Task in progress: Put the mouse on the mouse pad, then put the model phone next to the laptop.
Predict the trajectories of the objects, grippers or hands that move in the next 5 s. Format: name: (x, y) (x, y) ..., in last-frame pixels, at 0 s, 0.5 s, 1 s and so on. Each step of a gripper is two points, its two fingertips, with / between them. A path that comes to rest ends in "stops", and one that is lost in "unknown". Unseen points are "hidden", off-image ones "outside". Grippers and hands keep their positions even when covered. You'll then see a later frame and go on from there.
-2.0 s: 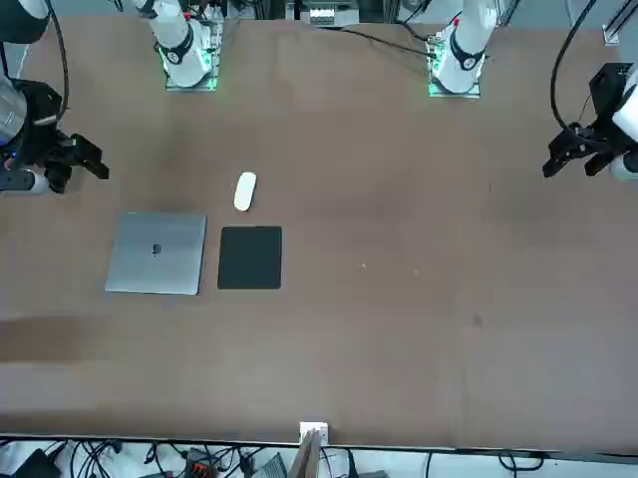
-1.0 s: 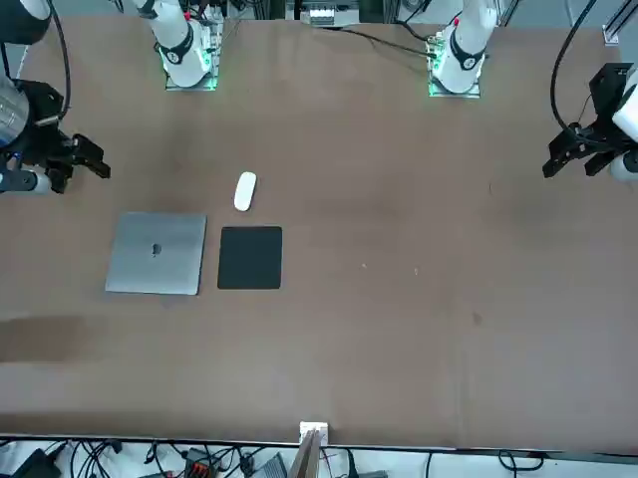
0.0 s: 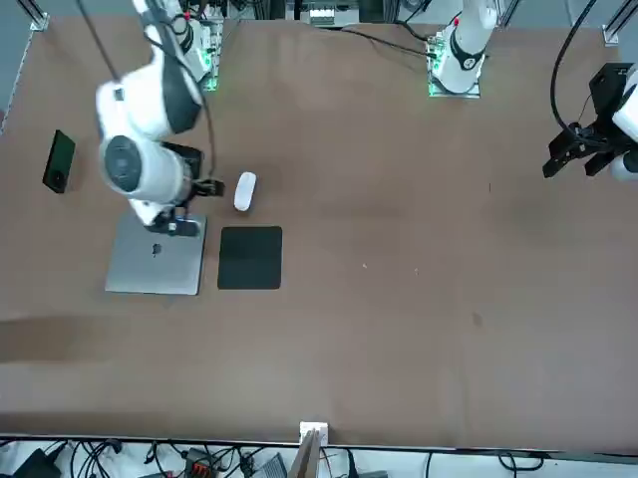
white computer mouse: (245, 191) (245, 191) (245, 191) (245, 191) (245, 191) (245, 191) (245, 193) (246, 202) (247, 227) (245, 252) (244, 260)
left gripper: (223, 193)/(222, 185) (237, 190)/(230, 182) (250, 187)/(238, 179) (251, 187)/(237, 182) (255, 193)/(235, 187) (256, 194)/(236, 189) (255, 196)/(236, 192) (257, 204)/(237, 200) (257, 228)/(237, 225) (255, 252)/(235, 250) (248, 258)/(232, 255)

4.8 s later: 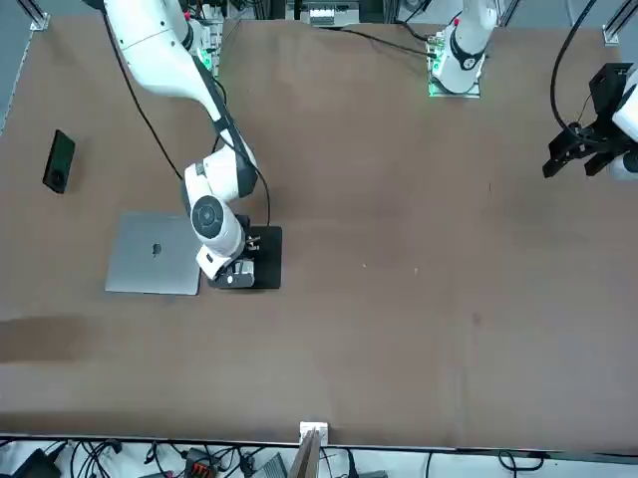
dark green model phone: (59, 161) (59, 161) (59, 161) (59, 161) (59, 161) (59, 161) (59, 161) (59, 161) (57, 162) (56, 169) (60, 196)
left gripper: (254, 259)/(234, 258) (242, 257)/(230, 252) (229, 254)/(225, 246) (152, 232)/(154, 224) (89, 202)/(91, 195) (61, 170)/(60, 165) (68, 161)/(65, 153) (66, 158)/(64, 150) (65, 161)/(63, 154) (64, 168)/(62, 163) (70, 194)/(68, 190)

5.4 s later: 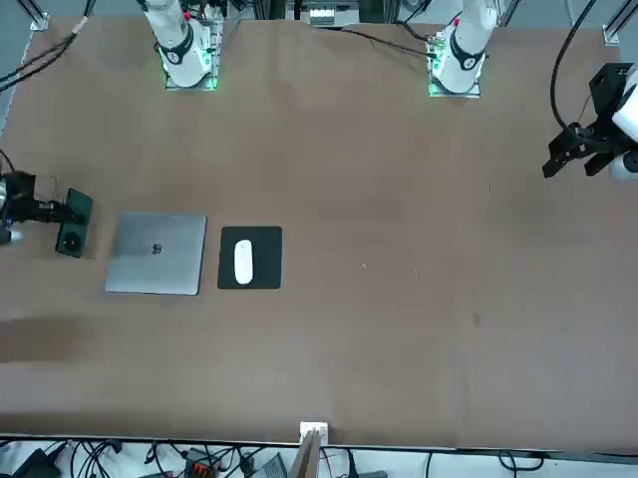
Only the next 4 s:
dark green model phone: (74, 223) (86, 238) (87, 241) (91, 242) (93, 243) stops
left gripper: (83, 219)/(80, 217) (94, 235)/(91, 233) (96, 238)/(93, 236) (99, 240)/(96, 238) (101, 240)/(97, 243) (68, 232)/(64, 236) (66, 224)/(62, 224) (108, 218)/(103, 211) (130, 215)/(124, 205)

